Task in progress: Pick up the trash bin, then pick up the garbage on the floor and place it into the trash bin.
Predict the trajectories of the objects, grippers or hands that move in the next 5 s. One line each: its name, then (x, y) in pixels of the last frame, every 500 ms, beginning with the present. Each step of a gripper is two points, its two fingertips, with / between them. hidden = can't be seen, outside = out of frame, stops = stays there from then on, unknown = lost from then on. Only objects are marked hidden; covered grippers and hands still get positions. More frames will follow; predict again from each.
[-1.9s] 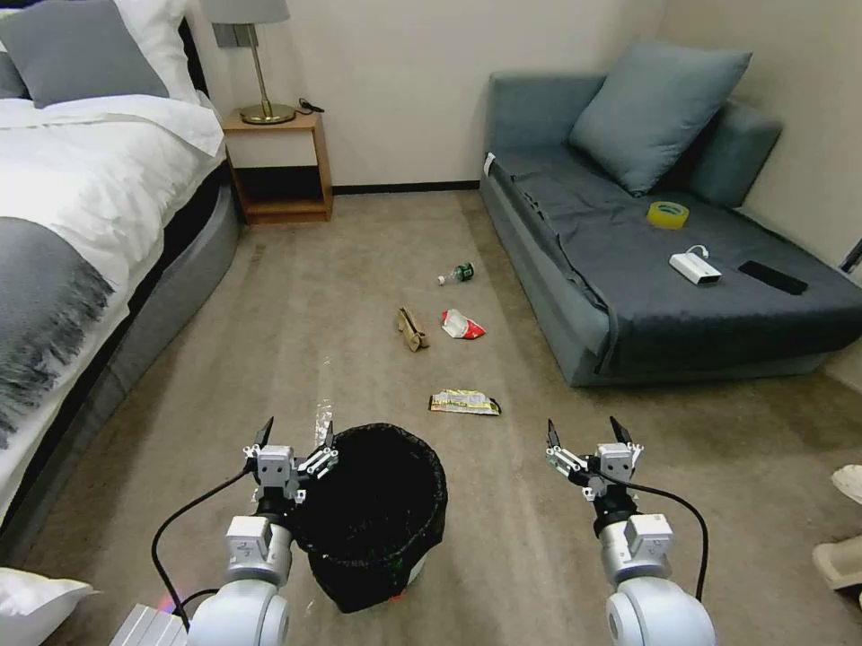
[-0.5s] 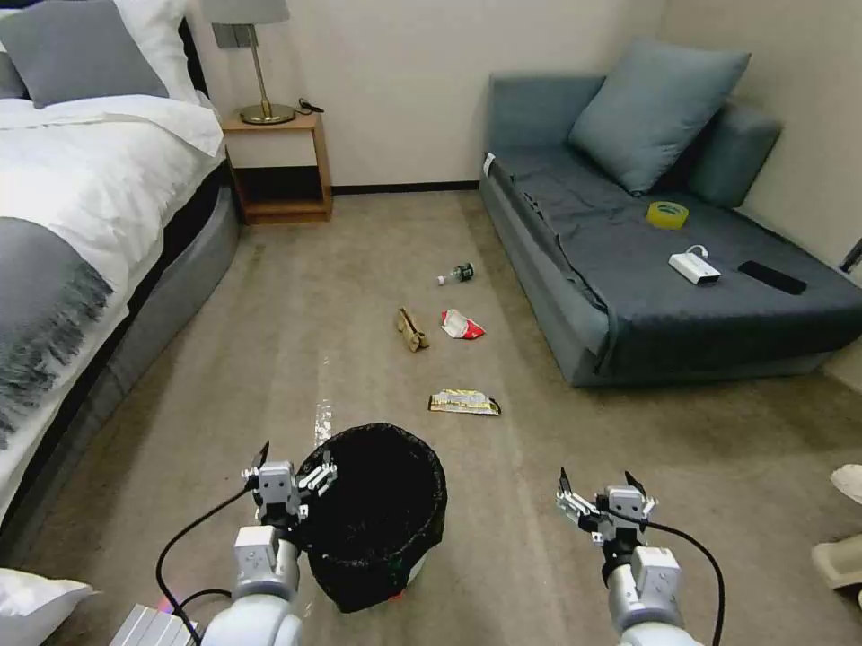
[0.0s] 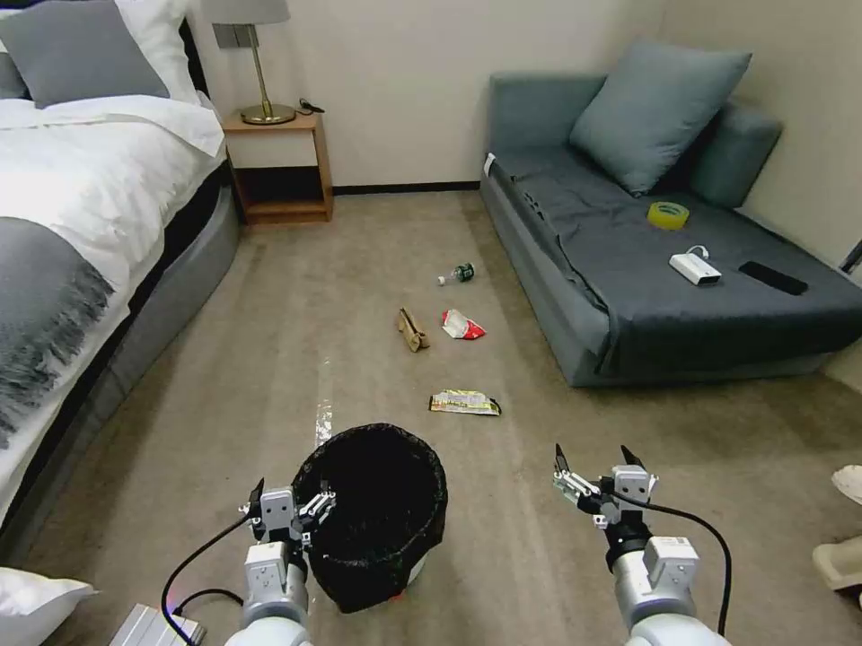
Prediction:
trash bin with black liner: (369, 515) (369, 515) (369, 515) (369, 515) (371, 515) (371, 518) (349, 497) (324, 482) (300, 472) (282, 463) (261, 451)
yellow and silver wrapper: (465, 402) (465, 402) (465, 402) (465, 402) (465, 402) (465, 402) (465, 402) (465, 402) (465, 402) (465, 404) (467, 433)
crumpled brown paper bag: (412, 330) (412, 330) (412, 330) (412, 330) (412, 330) (412, 330) (412, 330) (412, 330) (412, 330) (412, 331) (411, 351)
red and white paper carton: (462, 324) (462, 324) (462, 324) (462, 324) (462, 324) (462, 324) (462, 324) (462, 324) (462, 324) (462, 326) (465, 346)
robot's left gripper: (262, 488)/(324, 478) (233, 453)/(303, 444) (259, 491)/(322, 479) (275, 518)/(328, 506) (302, 513)/(323, 508) (309, 501)/(311, 501) (285, 480)/(287, 480) (259, 465)/(260, 465) (234, 459)/(235, 458) (212, 451)/(214, 451) (192, 442)/(193, 441)
robot's right gripper: (624, 453)/(559, 450) (626, 446)/(559, 446) (626, 448)/(559, 448) (624, 451)/(559, 451) (626, 451)/(560, 450) (621, 447)/(555, 446) (623, 430)/(557, 434) (618, 426)/(553, 433) (610, 429)/(546, 439) (604, 429)/(541, 440) (600, 430)/(537, 441)

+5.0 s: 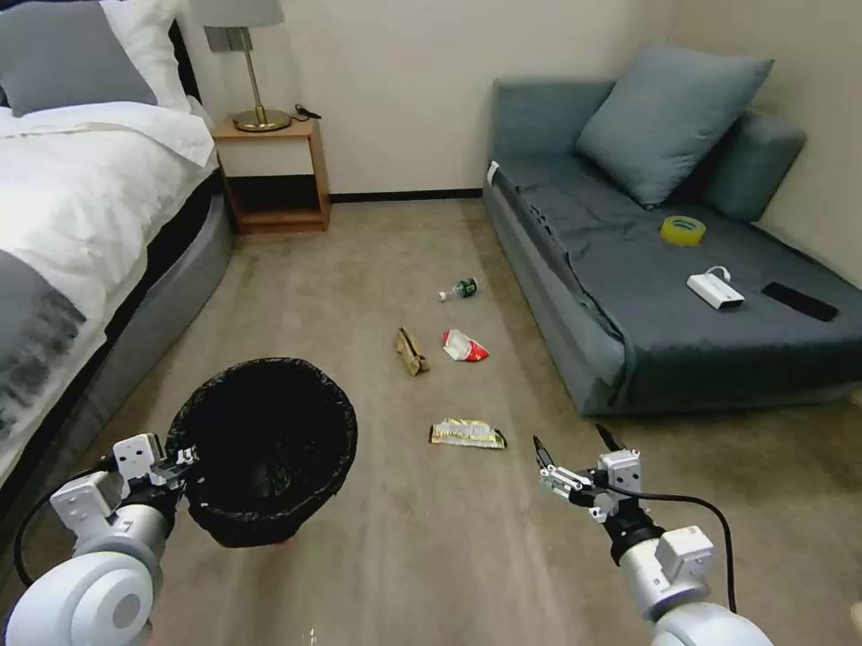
trash bin with black liner: (261, 451) (258, 445) (254, 438) (251, 436) (249, 439) (247, 442) (246, 443) (246, 443) (252, 446) (265, 451) (278, 457)
yellow and silver wrapper: (467, 433) (470, 460) (473, 487) (474, 503) (474, 503) (474, 503) (474, 503) (470, 503) (466, 477) (468, 413) (470, 349)
crumpled brown paper bag: (411, 351) (411, 370) (411, 389) (411, 400) stops
red and white paper carton: (465, 346) (467, 363) (469, 381) (470, 392) stops
robot's left gripper: (192, 442)/(193, 441) (185, 440)/(187, 439) (184, 437)/(186, 436) (178, 418)/(180, 418) (174, 426)/(176, 425) (176, 431)/(178, 431) (176, 432)/(178, 432) (176, 433)/(178, 432) (177, 434)/(179, 433) (180, 435)/(182, 435) (206, 443)/(208, 443)
robot's right gripper: (600, 430)/(537, 441) (595, 433)/(533, 445) (576, 432)/(521, 448) (529, 440)/(490, 455) (525, 500)/(492, 514) (530, 504)/(497, 522) (515, 506)/(482, 522) (508, 507)/(478, 520) (496, 512)/(482, 518) (489, 505)/(489, 505) (503, 388)/(503, 389)

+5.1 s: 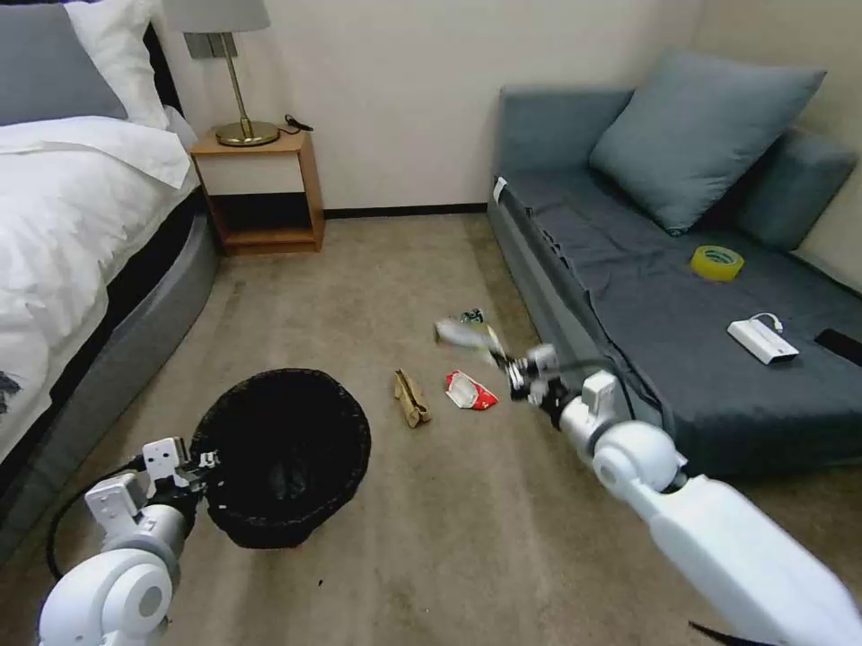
trash bin with black liner: (280, 458) (296, 463) (345, 478) (360, 484) (346, 479) (333, 474) (319, 469) (307, 468) (294, 467) (280, 465) (263, 465)
yellow and silver wrapper: (470, 336) (376, 338) (366, 439) (384, 459) (373, 471) (363, 483) (352, 492) (342, 490) (331, 487) (318, 485) (302, 483)
crumpled brown paper bag: (411, 400) (411, 400) (411, 400) (411, 400) (411, 400) (411, 400) (411, 400) (411, 400) (411, 400) (410, 412) (410, 442)
red and white paper carton: (470, 392) (470, 392) (470, 392) (470, 392) (470, 392) (470, 392) (470, 392) (470, 392) (470, 392) (471, 403) (474, 432)
robot's left gripper: (214, 445)/(216, 444) (234, 449)/(236, 448) (281, 454)/(283, 454) (295, 457)/(297, 457) (297, 459)/(299, 459) (280, 454)/(282, 454) (240, 446)/(242, 446) (232, 447)/(234, 447) (231, 449)/(233, 448) (210, 451)/(212, 450) (193, 455)/(195, 454)
robot's right gripper: (493, 354)/(493, 354) (421, 374)/(421, 374) (409, 451)/(408, 451) (417, 465)/(416, 465) (419, 448)/(405, 477) (499, 382)/(455, 424) (572, 401)/(512, 425) (574, 422)/(514, 444) (568, 423)/(509, 447) (552, 430)/(495, 457) (547, 430)/(490, 459)

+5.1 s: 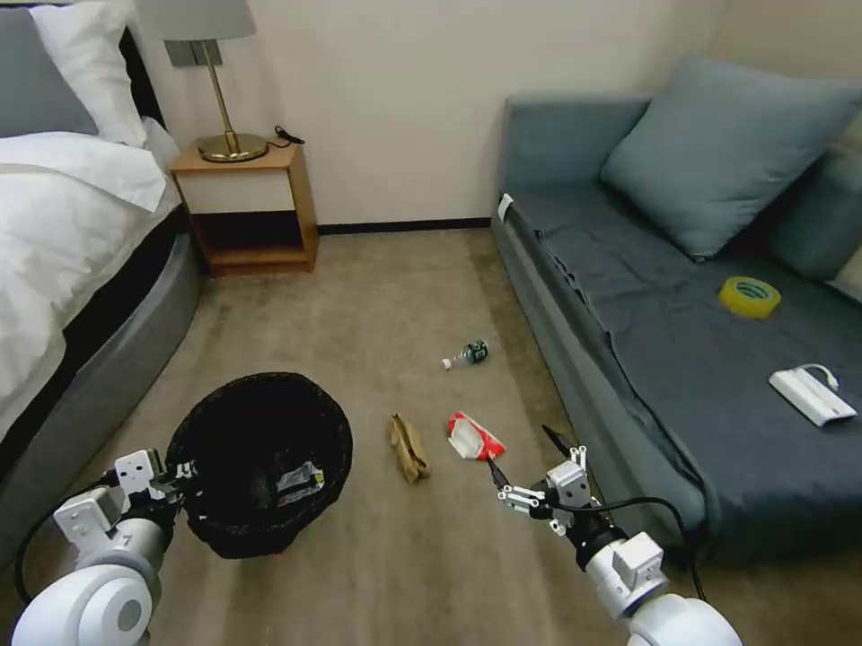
trash bin with black liner: (260, 464) (251, 464) (236, 463) (215, 460) (216, 459) (219, 460) (221, 462) (232, 463) (252, 469) (291, 472) (295, 467)
yellow and silver wrapper: (299, 483) (289, 484) (275, 482) (256, 479) (257, 478) (261, 478) (263, 478) (272, 480) (290, 487) (326, 492) (326, 490)
crumpled brown paper bag: (409, 448) (406, 499) (406, 514) (407, 511) (407, 511) (406, 511) (405, 506) (408, 461) (404, 370) (318, 422) (299, 446)
red and white paper carton: (474, 437) (476, 485) hidden hidden (478, 495) stops
robot's left gripper: (189, 456)/(191, 455) (180, 455)/(182, 455) (177, 453)/(179, 453) (148, 450)/(150, 449) (150, 450)/(152, 449) (150, 451)/(152, 450) (154, 452)/(156, 451) (161, 453)/(163, 452) (189, 457)/(191, 456) (239, 456)/(241, 455) (258, 461)/(259, 460)
robot's right gripper: (545, 432)/(489, 461) (524, 440)/(473, 475) (468, 452)/(428, 488) (431, 491)/(392, 511) (408, 510)/(370, 533) (409, 514)/(385, 530) (406, 517)/(401, 520) (408, 474)/(407, 474) (400, 351)/(400, 351) (302, 444)/(302, 444) (337, 454)/(326, 468)

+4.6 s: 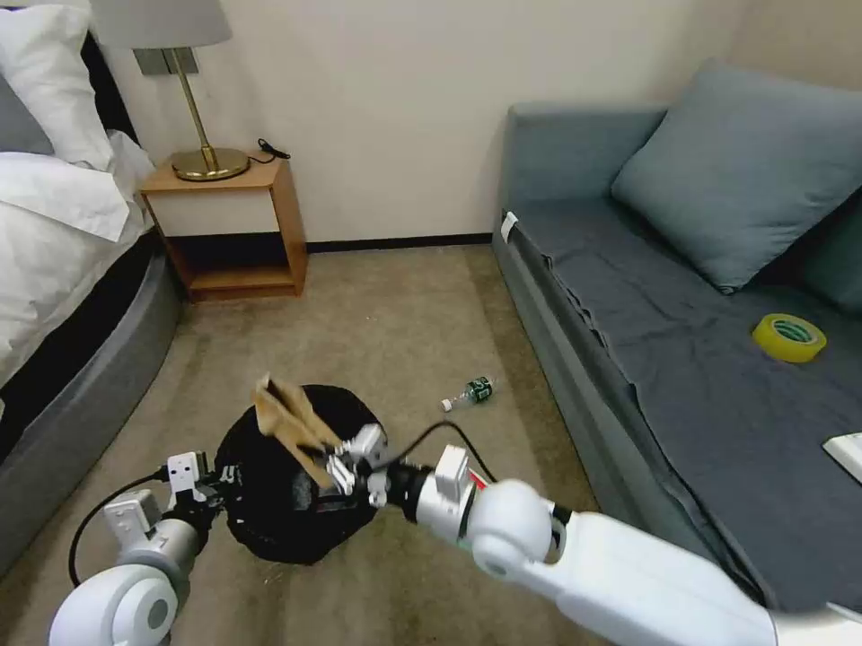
trash bin with black liner: (299, 472) (294, 466) (290, 459) (282, 455) (271, 454) (268, 454) (271, 457) (285, 462) (305, 470) (324, 477) (328, 478)
yellow and silver wrapper: (333, 493) (324, 489) (316, 485) (306, 483) (292, 482) (288, 483) (292, 484) hidden hidden hidden hidden
crumpled brown paper bag: (300, 432) (299, 450) (297, 467) (292, 477) (283, 476) (281, 477) (285, 479) (298, 485) (317, 495) (334, 504) (338, 504)
red and white paper carton: (478, 495) (478, 495) (478, 495) (475, 496) (467, 496) (463, 496) (469, 441) (436, 418) (375, 440) (327, 461) (336, 468)
robot's left gripper: (247, 458)/(248, 457) (258, 460)/(260, 460) (229, 448)/(230, 447) (208, 442)/(210, 441) (201, 443)/(203, 442) (206, 444)/(208, 443) (207, 445)/(208, 444) (228, 446)/(229, 445) (251, 453)/(253, 453) (263, 458)/(265, 457) (268, 457)/(269, 457)
robot's right gripper: (308, 462)/(307, 462) (345, 449)/(329, 469) (467, 383)/(431, 411) (489, 469)/(458, 488) (476, 487)/(447, 509) (472, 493)/(459, 503) (471, 441)/(471, 441) (417, 351)/(417, 351) (310, 435)/(310, 435) (325, 468)/(325, 469) (342, 455)/(331, 478)

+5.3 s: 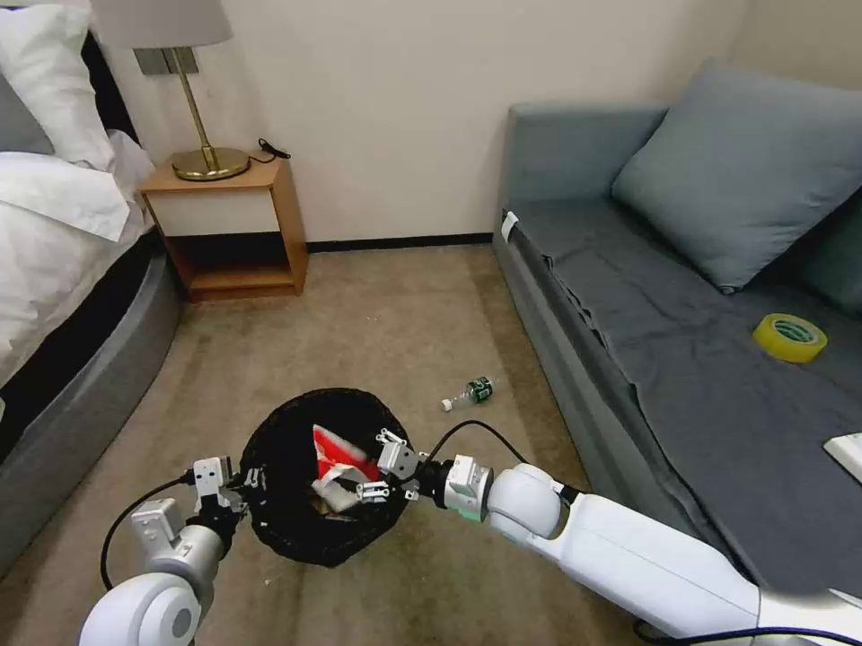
trash bin with black liner: (326, 476) (326, 476) (314, 470) (292, 460) (277, 456) (272, 455) (269, 455) (268, 454) (266, 453) (266, 451) (269, 446)
crumpled brown paper bag: (335, 501) (333, 501) (322, 491) (303, 479) (294, 476) (290, 474) (285, 475) (285, 474) (284, 473) (283, 471) (285, 465)
red and white paper carton: (343, 466) (318, 502) (306, 496) (286, 487) (275, 483) (271, 482) (267, 483) (266, 482) (266, 481) (266, 479) (268, 474)
robot's left gripper: (266, 457)/(267, 456) (265, 457)/(266, 456) (251, 453)/(253, 453) (228, 447)/(230, 446) (212, 444)/(214, 443) (207, 442)/(209, 442) (204, 444)/(206, 443) (201, 443)/(203, 443) (195, 444)/(197, 444) (201, 439)/(203, 438) (205, 433)/(207, 433)
robot's right gripper: (353, 437)/(334, 480) (357, 420)/(332, 481) (455, 358)/(406, 400) (526, 418)/(468, 438) (550, 427)/(488, 440) (559, 433)/(496, 446) (557, 433)/(495, 447) (556, 435)/(492, 448) (552, 431)/(490, 445) (534, 426)/(478, 446) (496, 401)/(448, 412)

